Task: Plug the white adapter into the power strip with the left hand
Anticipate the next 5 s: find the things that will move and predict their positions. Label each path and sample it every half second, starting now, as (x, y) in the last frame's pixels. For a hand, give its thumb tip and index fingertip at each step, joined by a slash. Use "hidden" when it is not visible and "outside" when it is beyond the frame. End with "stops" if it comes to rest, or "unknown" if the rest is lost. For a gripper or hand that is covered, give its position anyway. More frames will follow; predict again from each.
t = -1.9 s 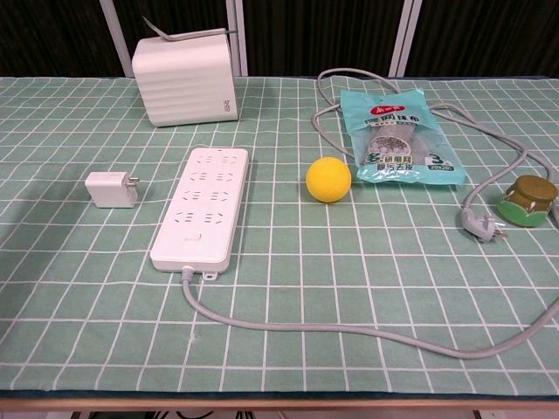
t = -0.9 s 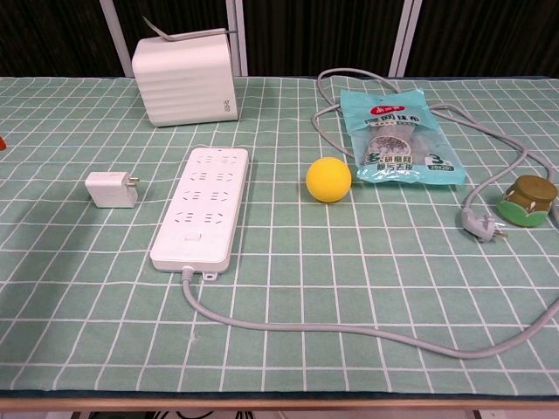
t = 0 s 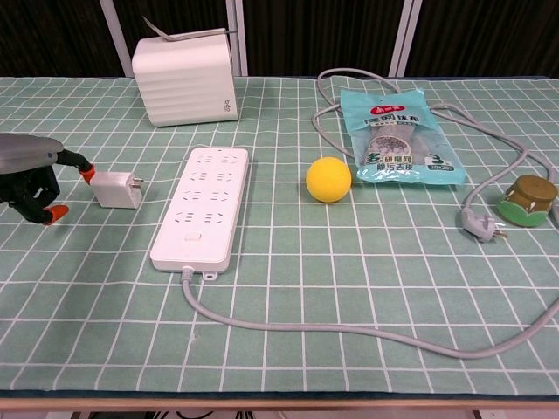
white adapter: (116, 189) (132, 187) (145, 187) (148, 188) (149, 189) (149, 189) (149, 189) (148, 189) (155, 188) (155, 141) (171, 124)
robot hand with orange fingertips: (66, 209)/(93, 182) (85, 201)/(112, 175) (100, 199)/(129, 173) (104, 194)/(131, 159) (109, 185)/(133, 146) (118, 181)/(139, 148) (131, 192)/(150, 166) (137, 198)/(153, 174) (148, 194)/(158, 172) (147, 146)/(161, 123) (164, 127)/(180, 105)

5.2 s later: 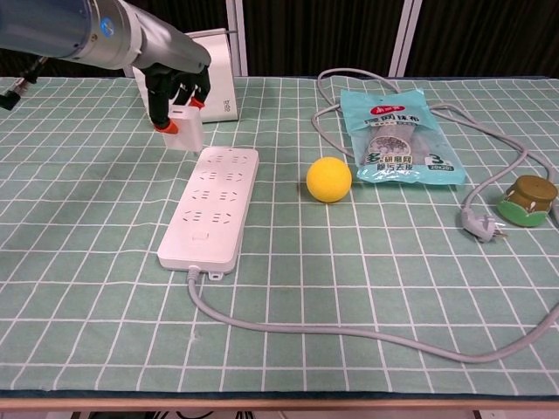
white adapter: (182, 128) (193, 140) (197, 147) (200, 153) (201, 156) (201, 159) (204, 161) stops
robot hand with orange fingertips: (176, 130)/(192, 110) (188, 141)/(204, 124) (192, 148)/(208, 131) (195, 155)/(211, 137) (196, 158)/(212, 139) (196, 161)/(213, 144) (199, 166)/(217, 149) (199, 172)/(224, 149) (191, 173)/(235, 131) (226, 132)/(239, 107) (279, 90)/(261, 75)

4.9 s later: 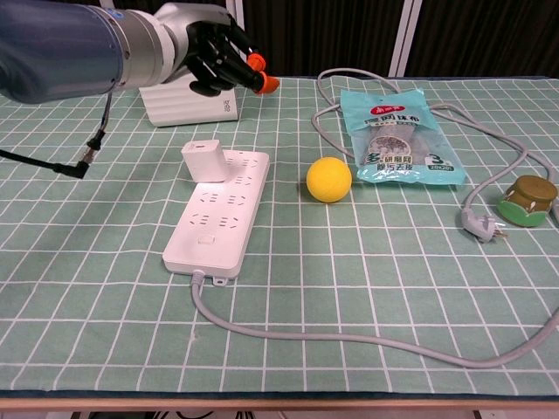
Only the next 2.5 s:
robot hand with orange fingertips: (278, 83)/(260, 66) (283, 118)/(265, 107) (277, 102)/(260, 98) (280, 113)/(263, 107) (287, 121)/(269, 115) (286, 123)/(268, 117)

